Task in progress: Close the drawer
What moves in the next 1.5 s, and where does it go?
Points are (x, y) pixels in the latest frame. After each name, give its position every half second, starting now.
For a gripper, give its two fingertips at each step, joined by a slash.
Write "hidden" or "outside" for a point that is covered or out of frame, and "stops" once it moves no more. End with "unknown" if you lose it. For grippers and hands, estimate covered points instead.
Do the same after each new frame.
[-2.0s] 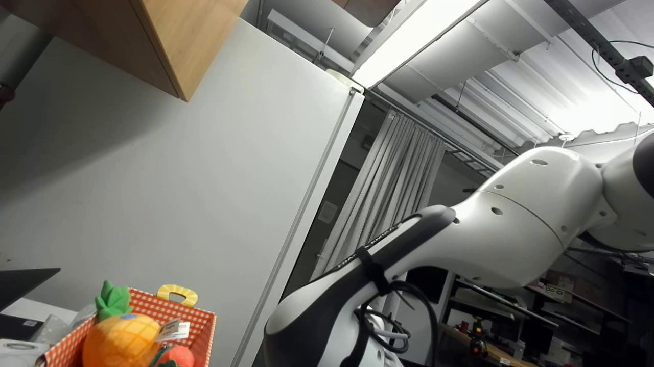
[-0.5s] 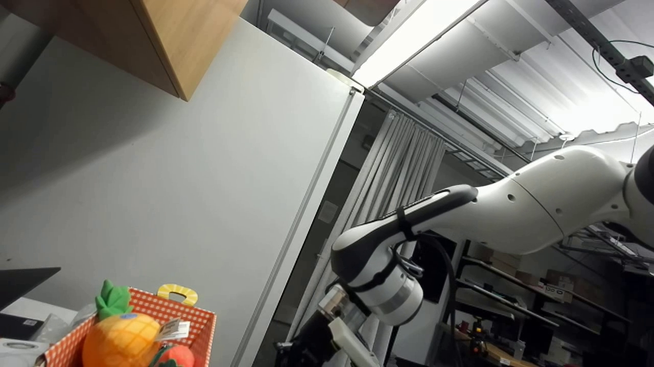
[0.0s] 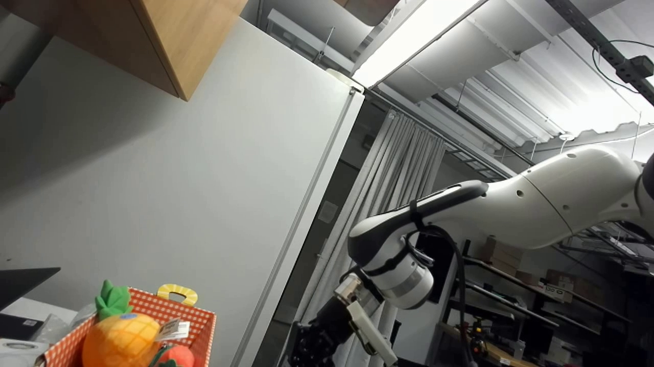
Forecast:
gripper: outside outside outside/(295, 353) outside/(296, 354)

